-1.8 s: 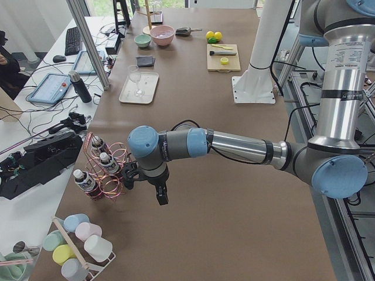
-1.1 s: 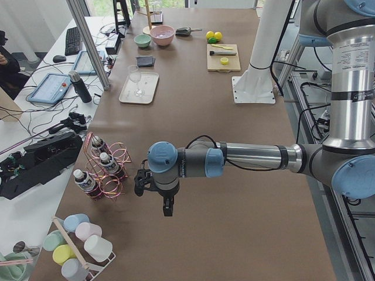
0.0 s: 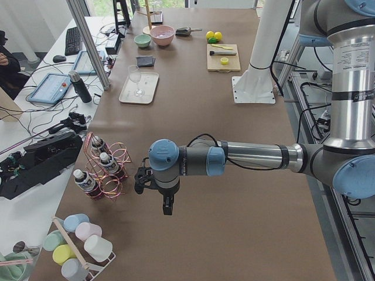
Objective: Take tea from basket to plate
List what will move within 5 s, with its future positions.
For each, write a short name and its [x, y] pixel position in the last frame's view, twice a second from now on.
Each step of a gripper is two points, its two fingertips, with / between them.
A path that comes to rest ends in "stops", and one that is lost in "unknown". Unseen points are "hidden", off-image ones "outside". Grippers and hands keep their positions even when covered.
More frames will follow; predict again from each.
left gripper: [168, 214]/[168, 207] [167, 214]/[168, 207] [167, 214]/[168, 207] [167, 214]/[168, 207] [167, 213]/[168, 206] [167, 213]/[168, 206] [161, 204]/[159, 196] [150, 187]/[141, 179] [139, 170]/[124, 162] [115, 155]/[98, 149] [99, 145]/[83, 140]
right gripper: outside outside outside outside outside [175, 33]/[185, 33] [174, 34]/[185, 34] [174, 36]/[186, 36] [174, 38]/[186, 38] [174, 38]/[188, 38] [175, 38]/[189, 39]

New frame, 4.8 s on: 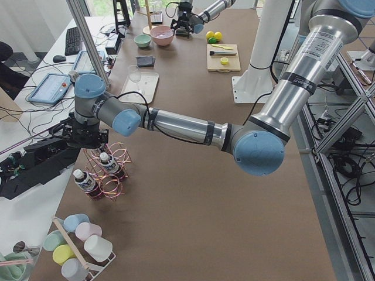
copper wire basket: [107, 169] [108, 166] [109, 162] [110, 158] [121, 131] [174, 93] [184, 82] [191, 74] [188, 78] [186, 80] [185, 79]
tea bottle with white cap: [102, 150] [102, 147] [101, 144] [101, 141] [112, 111] [163, 79] [174, 70] [183, 63] [180, 66] stops
tea bottle with white cap: [88, 185] [89, 181] [90, 178] [91, 174] [105, 143] [165, 105] [175, 92] [183, 83] [180, 85] [178, 87] [176, 87]
tea bottle with white cap: [112, 167] [113, 163] [114, 159] [116, 154] [129, 127] [180, 89] [190, 78] [197, 70] [194, 74] [192, 77] [191, 76]
left gripper: [101, 148]/[83, 142] [97, 142]/[83, 138] [93, 136]/[83, 133] [89, 130]/[84, 129] [113, 91]/[108, 90] [165, 58]/[160, 57] [178, 48]/[173, 47] [188, 40]/[184, 40] [186, 43]/[182, 43] [185, 46]/[180, 46] [185, 46]/[180, 46]
right gripper: [175, 37]/[189, 39] [175, 39]/[189, 40] [175, 40]/[189, 42] [175, 42]/[189, 44] [175, 42]/[189, 44] [175, 42]/[189, 44] [175, 42]/[189, 44] [175, 42]/[189, 44] [175, 43]/[189, 44] [174, 43]/[189, 45] [174, 45]/[188, 47]

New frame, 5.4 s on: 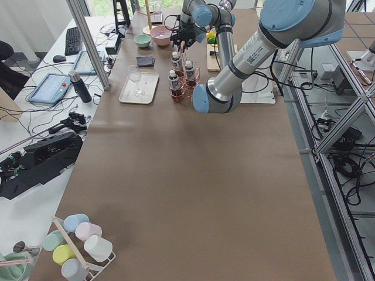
copper wire basket: [185, 78] [185, 78] [185, 78] [185, 78] [185, 78] [184, 79] [184, 79] [183, 78] [182, 77] [163, 96] [140, 120]
tea bottle with white cap: [178, 66] [178, 66] [178, 66] [178, 66] [178, 66] [178, 66] [175, 60] [168, 50] [162, 39] hidden hidden
tea bottle with white cap: [175, 86] [175, 86] [175, 87] [175, 87] [175, 87] [175, 87] [175, 86] [174, 86] [173, 85] [151, 106] [125, 131]
tea bottle with white cap: [190, 76] [190, 76] [191, 76] [191, 76] [191, 77] [191, 77] [190, 76] [189, 75] [188, 73] [169, 93] [146, 117]
left gripper: [185, 46]/[180, 46] [185, 47]/[180, 47] [185, 47]/[180, 47] [185, 47]/[180, 47] [185, 47]/[180, 47] [184, 48]/[180, 48] [184, 48]/[179, 48] [183, 47]/[178, 47] [182, 46]/[178, 46] [159, 65]/[154, 65] [132, 89]/[127, 88]
right gripper: [173, 47]/[186, 49] [169, 48]/[182, 50] [167, 50]/[179, 52] [169, 51]/[180, 53] [171, 53]/[180, 54] [173, 53]/[179, 54] [170, 47]/[175, 47] [164, 35]/[169, 35] [158, 23]/[163, 24] [150, 29]/[155, 30] [142, 39]/[147, 40]

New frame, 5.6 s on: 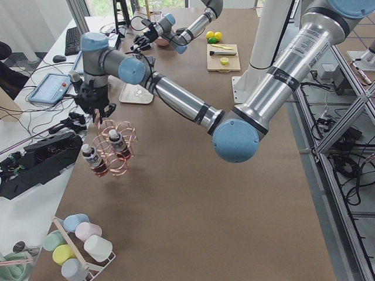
copper wire basket: [113, 147] [103, 161] [93, 175] [92, 179] [97, 175] [102, 171] stops
tea bottle with white cap: [95, 160] [84, 176] [72, 191] [72, 195] [79, 190] [87, 184] stops
tea bottle with white cap: [120, 145] [110, 159] [100, 173] [99, 177] [105, 172] [111, 168] stops
left gripper: [100, 116]/[94, 115] [86, 134]/[80, 132] [72, 151]/[66, 150] [73, 157]/[64, 154] [86, 153]/[72, 149] [99, 149]/[80, 143] [119, 157]/[104, 150] [135, 164]/[125, 156] [148, 169]/[142, 162] [161, 174]/[160, 168] [174, 195]/[174, 188]
right gripper: [134, 50]/[138, 52] [136, 52]/[140, 53] [137, 54]/[142, 55] [138, 54]/[144, 56] [136, 52]/[146, 56] [135, 51]/[147, 56] [132, 44]/[143, 50] [141, 38]/[149, 42] [154, 33]/[158, 33] [167, 28]/[168, 25] [177, 23]/[179, 20]

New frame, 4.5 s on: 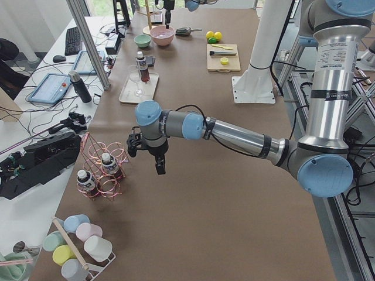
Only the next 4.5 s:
left gripper: [161, 174]/[160, 167] [174, 195]/[173, 188] [181, 208]/[181, 201] [182, 212]/[182, 205] stops
right gripper: [167, 28]/[168, 25] [177, 23]/[178, 20] [188, 15]/[189, 12] [194, 11]/[195, 8] [196, 11]/[197, 9] stops

